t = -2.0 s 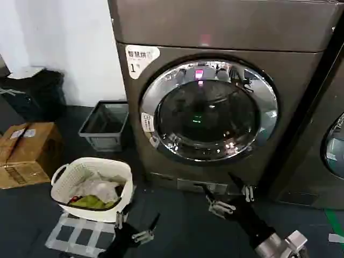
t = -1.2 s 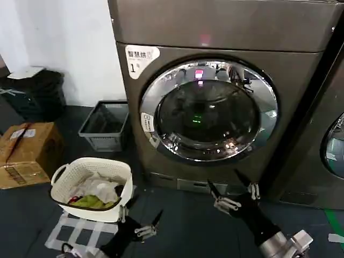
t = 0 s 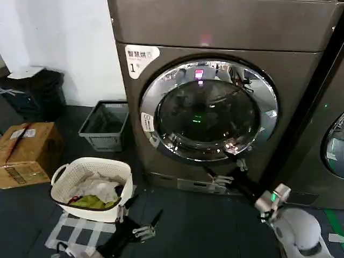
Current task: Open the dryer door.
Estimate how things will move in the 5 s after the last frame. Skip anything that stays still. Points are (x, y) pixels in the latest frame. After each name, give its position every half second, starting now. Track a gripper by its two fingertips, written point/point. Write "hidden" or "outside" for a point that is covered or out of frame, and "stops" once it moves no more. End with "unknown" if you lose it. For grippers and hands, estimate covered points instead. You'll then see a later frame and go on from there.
round glass dryer door: (209, 112) (209, 112) (209, 112) (209, 112) (209, 112) (209, 112) (208, 113) (207, 118) (207, 124) (207, 131) (207, 139)
robot's left gripper: (142, 196)/(161, 208) (141, 199)/(160, 211) (141, 200)/(161, 212) (141, 201)/(160, 212) (140, 201)/(160, 212) (141, 200)/(160, 212) (140, 201)/(160, 212) (132, 198)/(152, 209) (106, 187)/(126, 193) (91, 169)/(111, 174) (91, 159)/(110, 164)
robot's right gripper: (194, 154)/(209, 143) (173, 148)/(187, 136) (159, 140)/(173, 128) (149, 135)/(162, 123) (143, 133)/(156, 122) (139, 135)/(151, 123) (137, 146)/(148, 132) (137, 159)/(146, 143) (138, 181)/(145, 162) (147, 202)/(151, 179) (154, 224)/(156, 195)

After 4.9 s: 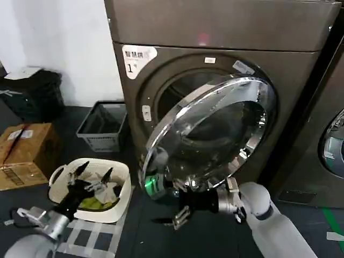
round glass dryer door: (207, 137) (209, 146) (218, 151) (219, 153) (219, 153) (235, 167) (262, 181) (301, 186) (318, 184) (322, 183) (328, 180)
robot's left gripper: (90, 160)/(109, 165) (99, 154)/(118, 160) (115, 150)/(133, 159) (139, 149)/(155, 160) (165, 157)/(179, 170) (184, 170)/(198, 188) (204, 185)/(217, 208) (235, 211)/(247, 240) (265, 223)/(277, 255) (294, 220)/(308, 254) (311, 215)/(326, 249)
robot's right gripper: (153, 220)/(155, 192) (162, 237)/(163, 206) (178, 239)/(180, 207) (206, 220)/(211, 193) (257, 196)/(268, 176) (340, 184)/outside outside outside outside stops

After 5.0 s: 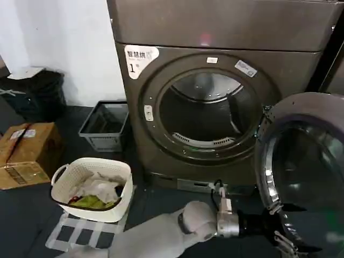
round glass dryer door: (328, 180) (336, 174) (339, 170) (341, 166) stops
robot's left gripper: (311, 215)/(326, 249) (333, 211)/outside (333, 200)/outside (303, 187)/(315, 212) (298, 180)/(311, 204) (306, 177)/(321, 202) (334, 173)/outside (287, 161)/(303, 188) (253, 157)/(264, 184) (204, 166)/(209, 190) (155, 172)/(157, 194)

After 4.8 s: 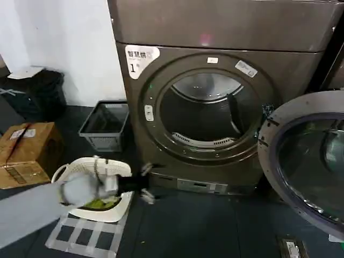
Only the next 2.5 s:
robot's left gripper: (175, 170)/(178, 193) (126, 175)/(127, 196) (88, 171)/(91, 191) (72, 175)/(75, 194) (65, 178)/(68, 196) (62, 177)/(65, 195)

